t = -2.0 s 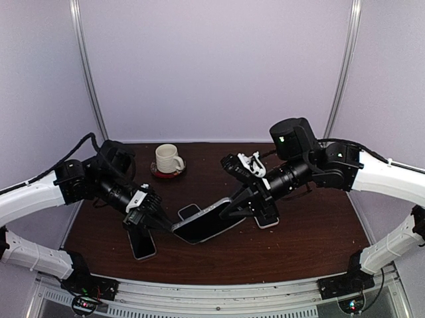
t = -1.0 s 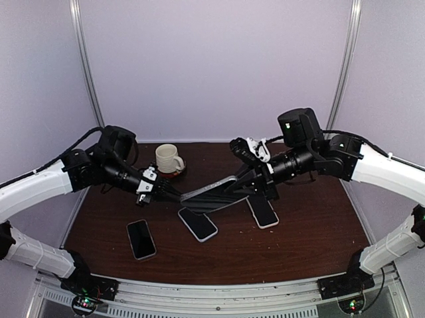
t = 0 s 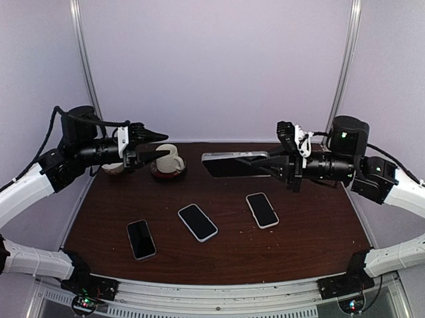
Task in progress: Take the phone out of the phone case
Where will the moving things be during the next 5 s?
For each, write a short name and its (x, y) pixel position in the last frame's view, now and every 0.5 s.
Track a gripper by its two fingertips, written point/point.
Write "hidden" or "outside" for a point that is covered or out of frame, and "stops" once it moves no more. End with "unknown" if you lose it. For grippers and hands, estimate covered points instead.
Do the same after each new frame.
silver phone with black screen: (236, 165) (234, 144) (225, 144) (218, 149) (218, 151) (218, 153) (217, 154) (214, 157) (217, 157) (215, 158) (215, 159)
clear phone case with white ring: (236, 164) (234, 143) (225, 142) (218, 148) (218, 150) (218, 151) (217, 153) (214, 155) (217, 155) (215, 157) (215, 157)
robot's left gripper: (167, 138)/(169, 151) (179, 146)/(177, 162) (183, 149)/(181, 165) (186, 151)/(184, 166) (180, 154)/(178, 168) (178, 154)/(177, 168) stops
robot's right gripper: (252, 162)/(253, 159) (252, 143)/(253, 140) (244, 144)/(244, 140) (236, 149)/(237, 146) (237, 150)/(237, 147) (236, 152)/(237, 148) (235, 155)/(236, 151) (229, 159)/(230, 155) (237, 155)/(238, 151) (231, 160)/(232, 157) (230, 160)/(231, 157)

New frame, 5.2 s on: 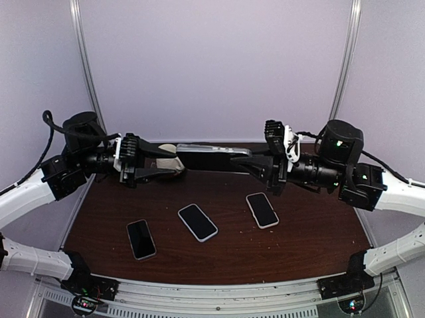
silver phone with black screen: (214, 159) (215, 159) (215, 160) (215, 162) (208, 164) (198, 168) (195, 174) (198, 183) (204, 195) (206, 197) (207, 200)
clear phone case with white ring: (214, 158) (215, 158) (215, 158) (215, 160) (208, 160) (199, 163) (197, 170) (200, 179) (207, 190) (209, 192) (210, 195)
robot's left gripper: (176, 156)/(175, 169) (175, 155)/(175, 169) (175, 156)/(175, 169) (175, 155)/(174, 169) (174, 154)/(173, 168) (177, 161)/(175, 172) (179, 167)/(179, 170) (188, 181)/(187, 183) (194, 191)/(193, 193) (195, 193)/(194, 195) (194, 194)/(194, 196)
robot's right gripper: (232, 159)/(232, 156) (232, 159)/(233, 156) (232, 160)/(233, 156) (233, 162)/(233, 158) (228, 162)/(229, 158) (212, 168)/(212, 164) (211, 182)/(214, 160) (228, 205)/(232, 168) (203, 190)/(216, 165) (200, 193)/(207, 180) (199, 192)/(203, 184)

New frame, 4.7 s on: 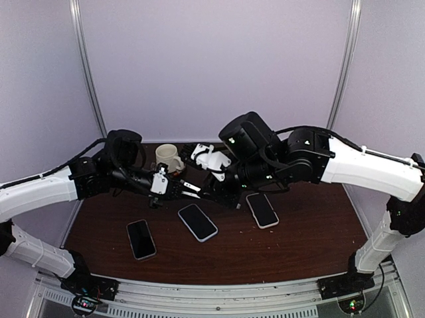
silver phone with black screen: (207, 199) (207, 201) (207, 203) (206, 202) (206, 201) (209, 201) (213, 200) (217, 200) (225, 201) (232, 202) (230, 206)
clear phone case with white ring: (209, 193) (210, 195) (212, 198) (230, 187) (247, 179) (261, 187) (274, 195) (282, 200) hidden hidden hidden
robot's left gripper: (195, 194)/(194, 196) (193, 195)/(193, 197) (194, 197)/(194, 199) (194, 196)/(193, 198) (194, 196)/(193, 198) (196, 201)/(196, 203) (202, 194)/(201, 196) (216, 194)/(215, 196) (226, 191)/(226, 191) (222, 191)/(222, 191) (220, 195)/(221, 194)
robot's right gripper: (200, 193)/(206, 182) (198, 193)/(202, 187) (202, 192)/(203, 189) (208, 190)/(209, 188) (253, 164)/(255, 163) (289, 178)/(294, 178) (295, 165)/(308, 165) (256, 207)/(275, 185) (250, 220)/(265, 181) (238, 223)/(246, 185) (230, 218)/(237, 186)

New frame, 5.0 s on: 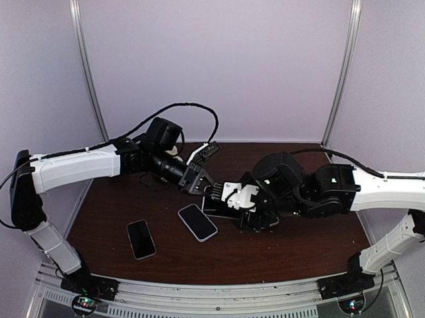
silver phone with black screen: (230, 207) (228, 209) (232, 204) (231, 198) (227, 202) (228, 206) stops
robot's left gripper: (220, 195)/(221, 195) (218, 198)/(219, 198) (179, 175)/(193, 177) (137, 186)/(159, 193) (125, 196)/(149, 202) (113, 212)/(138, 213) (109, 230)/(135, 227) (123, 241)/(148, 236) (130, 241)/(155, 234) stops
robot's right gripper: (230, 218)/(237, 187) (229, 219)/(234, 192) (234, 219)/(249, 200) (220, 196)/(238, 190) (220, 208)/(237, 203) (219, 208)/(237, 203) (219, 207)/(240, 200) (227, 206)/(250, 198) (232, 211)/(255, 202) stops

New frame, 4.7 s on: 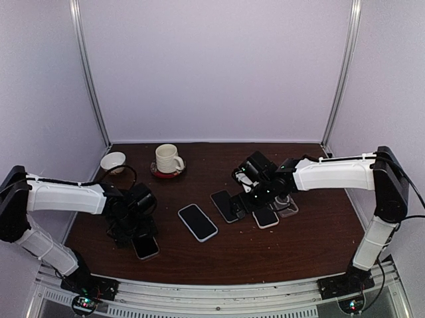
pink phone in clear case: (143, 239) (150, 235) (156, 230) (184, 216) (214, 209) (222, 213) (222, 213) (223, 213) (223, 212) (231, 203) (243, 184)
robot's left gripper: (128, 243)/(152, 234) (131, 243)/(153, 235) (141, 232)/(162, 232) (172, 206)/(190, 219) (206, 198)/(219, 219) (214, 201)/(225, 223) (214, 201)/(226, 223) (216, 201)/(227, 223) (215, 200)/(227, 223) (198, 175)/(209, 205) (186, 168)/(188, 199)
robot's right gripper: (232, 211)/(254, 202) (234, 215)/(256, 204) (240, 211)/(263, 200) (242, 206)/(263, 201) (239, 207)/(252, 212) (239, 197)/(247, 205) (239, 199)/(245, 206) (235, 205)/(239, 209) (235, 207)/(235, 207) (241, 200)/(242, 200) (259, 177)/(260, 175)

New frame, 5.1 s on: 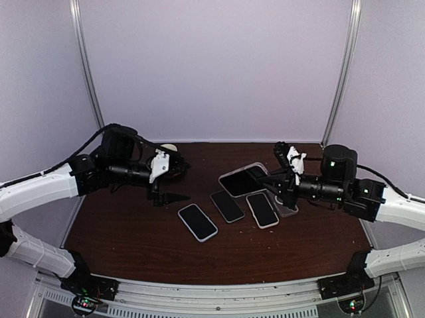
pink phone in clear case: (245, 180) (238, 203) (233, 207) (228, 216) (226, 219) (222, 226) (216, 235) (220, 229) (232, 209) (244, 189) (257, 156)
robot's left gripper: (189, 168)/(189, 198) (195, 196)/(188, 218) (204, 215)/(196, 232) (204, 222)/(199, 233) (203, 226)/(199, 233) (199, 240)/(195, 246) (195, 246)/(190, 252) (188, 258)/(183, 263) (195, 240)/(187, 250) (198, 198)/(192, 218) (202, 165)/(199, 185)
robot's right gripper: (258, 181)/(259, 179) (258, 201)/(258, 199) (250, 208)/(249, 205) (248, 212)/(247, 210) (246, 215)/(245, 212) (241, 223)/(240, 220) (237, 225)/(236, 223) (229, 235)/(227, 233) (245, 224)/(243, 221) (269, 192)/(269, 189) (284, 159)/(283, 156)

